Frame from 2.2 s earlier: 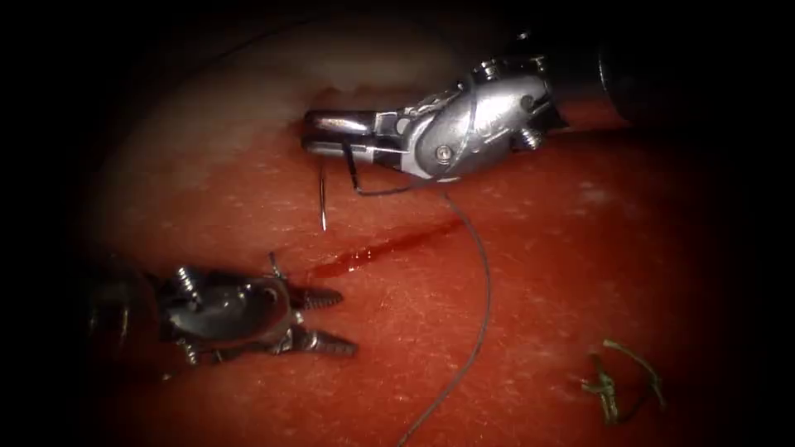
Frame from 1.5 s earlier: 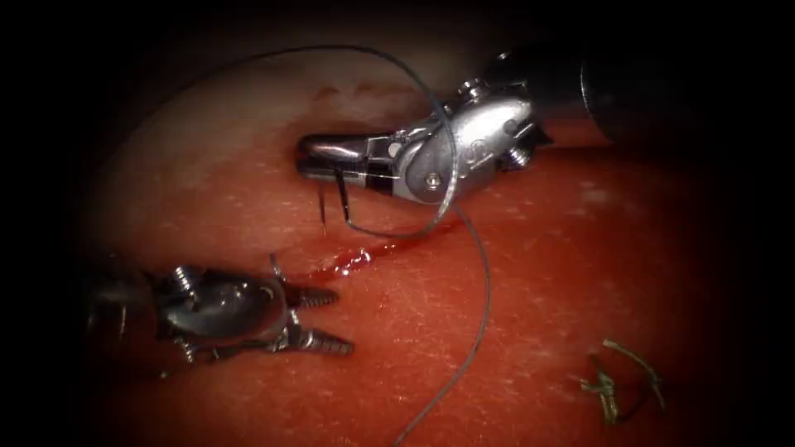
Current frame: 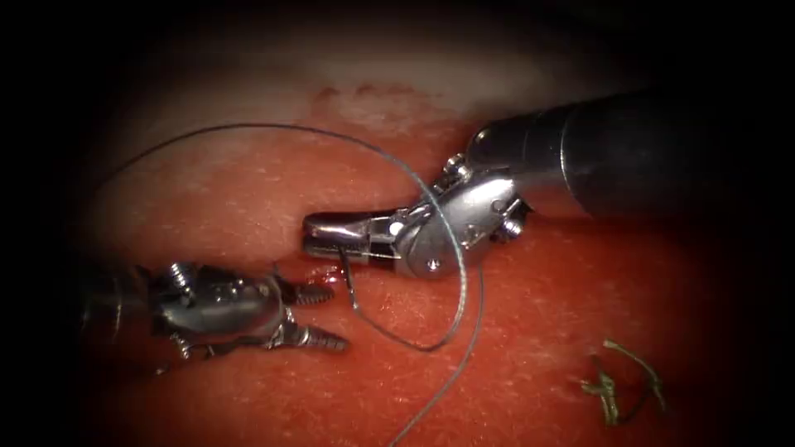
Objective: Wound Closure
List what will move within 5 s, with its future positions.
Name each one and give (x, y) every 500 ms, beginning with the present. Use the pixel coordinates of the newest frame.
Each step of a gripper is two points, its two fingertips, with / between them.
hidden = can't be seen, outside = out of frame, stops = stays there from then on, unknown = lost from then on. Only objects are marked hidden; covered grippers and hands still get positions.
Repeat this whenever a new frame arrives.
curved suture needle: (337, 257) (336, 260) (335, 262) (333, 261) (330, 252) (327, 230) (323, 212) (319, 208) (313, 205) (314, 204) (318, 212)
gray suture thread: (360, 238) (357, 228) (354, 217) (348, 210) (348, 200) (356, 185) (362, 174) (356, 174) (349, 174) (344, 174) (342, 174)
left gripper: (333, 294)/(348, 345) (333, 294)/(347, 347) (333, 294)/(347, 349) (333, 297)/(348, 349) (339, 299)/(354, 351) (344, 310)/(359, 361) (348, 319)/(363, 369) (348, 319)/(362, 369) (347, 318)/(362, 368) (352, 319)/(366, 369) (353, 322)/(368, 371)
right gripper: (304, 225)/(303, 247) (306, 228)/(304, 251) (307, 232)/(306, 256) (303, 235)/(302, 258) (301, 223)/(299, 247) (297, 189)/(297, 213) (293, 159)/(293, 182) (286, 145)/(287, 165) (277, 134)/(278, 155) (276, 129)/(278, 148) (281, 147)/(283, 165)

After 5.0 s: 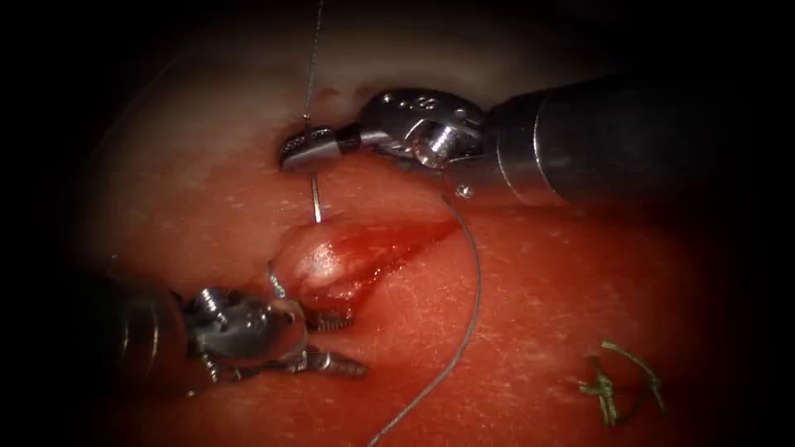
curved suture needle: (318, 212) (318, 221) (322, 244) (323, 257) (320, 250) (318, 251) (323, 275) (333, 277) (332, 257) (332, 257) (353, 282)
gray suture thread: (342, 174) (340, 174) (339, 180) (337, 184) (335, 183) (332, 183) (329, 188) (329, 191) (329, 190) (329, 190) (330, 200)
left gripper: (353, 322)/(368, 371) (352, 323)/(366, 372) (347, 326)/(363, 376) (342, 326)/(358, 376) (339, 323)/(356, 373) (338, 325)/(355, 375) (331, 328)/(344, 382) (331, 326)/(336, 385) (347, 309)/(349, 371) (355, 298)/(356, 343) (376, 307)/(384, 327)
right gripper: (281, 147)/(283, 165) (281, 161)/(284, 178) (284, 192)/(288, 209) (289, 192)/(293, 221) (289, 168)/(293, 204) (281, 187)/(283, 204) (282, 209)/(290, 236) (304, 205)/(318, 247) (344, 175)/(356, 216) (339, 176)/(352, 216) (338, 185)/(352, 225)

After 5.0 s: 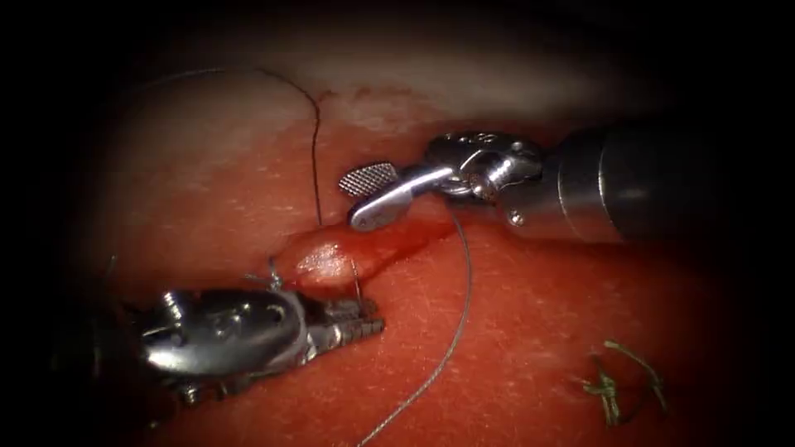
curved suture needle: (353, 282) (366, 232) (379, 181) (373, 183) (369, 200) (371, 211) (378, 216) (378, 209) (378, 245) stops
gray suture thread: (330, 200) (335, 207) (340, 213) (343, 223) (343, 227) (343, 228) (344, 228) (345, 226) (342, 228) stops
left gripper: (376, 307)/(384, 327) (385, 270)/(390, 296) (394, 234)/(396, 264) (388, 253)/(389, 278) (388, 269)/(389, 291) (389, 264)/(392, 302) (389, 246)/(397, 310) (401, 289)/(406, 376) (336, 311)/(338, 341) (332, 299)/(331, 314) (338, 282)/(336, 293)
right gripper: (338, 185)/(352, 225) (365, 186)/(378, 225) (392, 187)/(404, 226) (417, 189)/(429, 223) (385, 183)/(388, 200) (362, 182)/(361, 190) (346, 182)/(344, 191) (348, 159)/(345, 170) (344, 174)/(342, 194) stops

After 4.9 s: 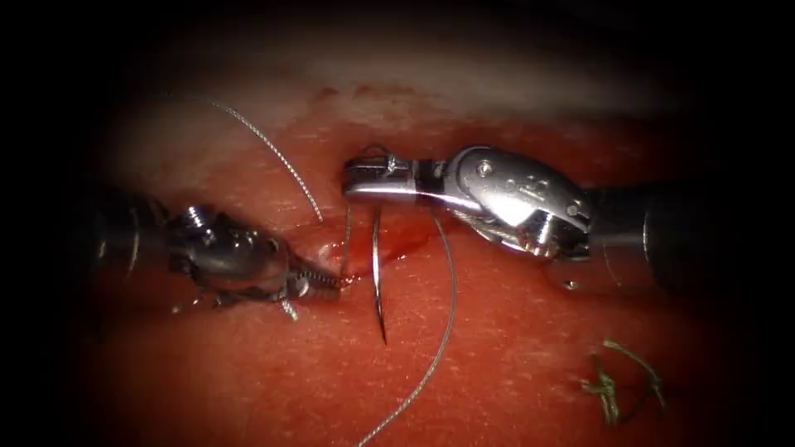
curved suture needle: (378, 248) (371, 249) (354, 242) (334, 232) (331, 236) (333, 243) (334, 251) (332, 262) (332, 261) (336, 252) (338, 254)
gray suture thread: (339, 228) (329, 232) (325, 231) (323, 229) (321, 231) (319, 235) (317, 238) (316, 241) (316, 241) (316, 236) (316, 234)
left gripper: (340, 283)/(338, 294) (331, 279)/(326, 289) (331, 287)/(326, 297) (334, 297)/(329, 307) (335, 310)/(331, 321) (335, 324)/(333, 336) (335, 338)/(335, 350) (328, 350)/(328, 363) (350, 366)/(348, 378) (382, 377)/(380, 389) (369, 372)/(368, 385)
right gripper: (344, 169)/(343, 191) (337, 170)/(336, 193) (322, 157)/(320, 180) (305, 140)/(302, 162) (300, 148)/(297, 170) (298, 162)/(296, 184) (296, 176)/(294, 199) (294, 193)/(293, 216) stops

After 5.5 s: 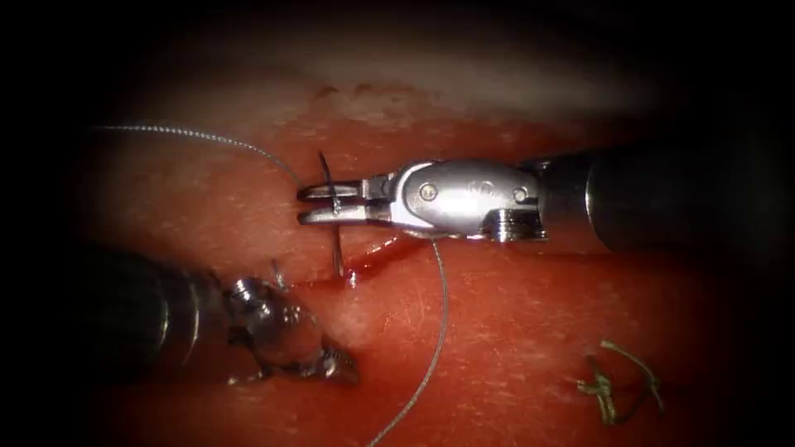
curved suture needle: (339, 257) (342, 260) (340, 258) (342, 257) (344, 285) (342, 319) (346, 291) (347, 286) (351, 297) (311, 281) (260, 257)
left gripper: (356, 368)/(355, 381) (352, 364)/(350, 379) (352, 368)/(350, 381) (352, 367)/(351, 379) (351, 369)/(350, 382) (343, 359)/(342, 378) (336, 327)/(339, 372) (384, 323)/(390, 377) (382, 322)/(390, 348) (331, 300)/(337, 323) (271, 273)/(275, 302)
right gripper: (297, 195)/(298, 219) (302, 189)/(302, 212) (298, 186)/(298, 209) (298, 185)/(300, 205) (297, 231)/(301, 249) (303, 269)/(308, 291) (362, 213)/(367, 259) (372, 200)/(377, 252) (370, 200)/(375, 254) (358, 222)/(364, 279) (343, 250)/(349, 310)

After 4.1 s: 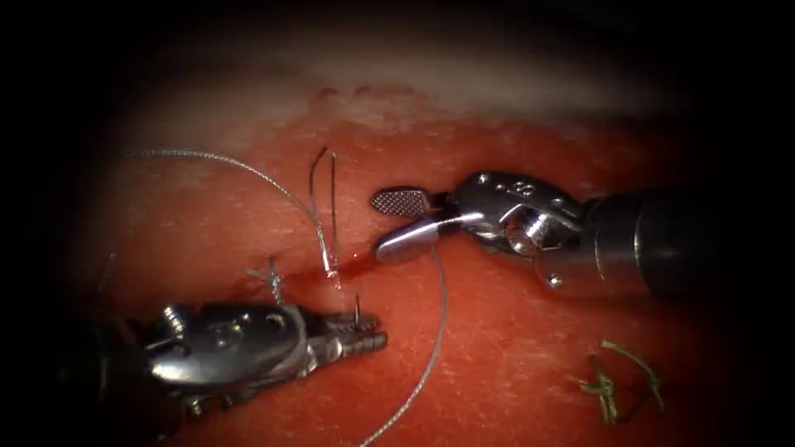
curved suture needle: (352, 300) (301, 276) (250, 252) (209, 217) (180, 168) (178, 174) (150, 186) hidden hidden hidden (87, 186)
gray suture thread: (320, 242) (313, 240) (305, 237) (301, 228) (301, 209) (317, 227) (311, 241) (315, 246) (318, 249) (318, 254) (316, 268)
left gripper: (379, 322)/(386, 340) (319, 295)/(324, 319) (259, 268)/(262, 297) (213, 234)/(213, 267) (188, 190)/(184, 225) (175, 202)/(173, 237) (147, 225)/(144, 256) outside outside outside (68, 232)/(66, 260)
right gripper: (370, 200)/(375, 255) (355, 228)/(361, 285) (340, 255)/(346, 316) (328, 274)/(336, 337) (322, 278)/(332, 344) (319, 332)/(323, 344) (311, 365)/(316, 381) (343, 311)/(363, 375) (362, 281)/(373, 341) (339, 309)/(342, 323) (335, 341)/(338, 359)

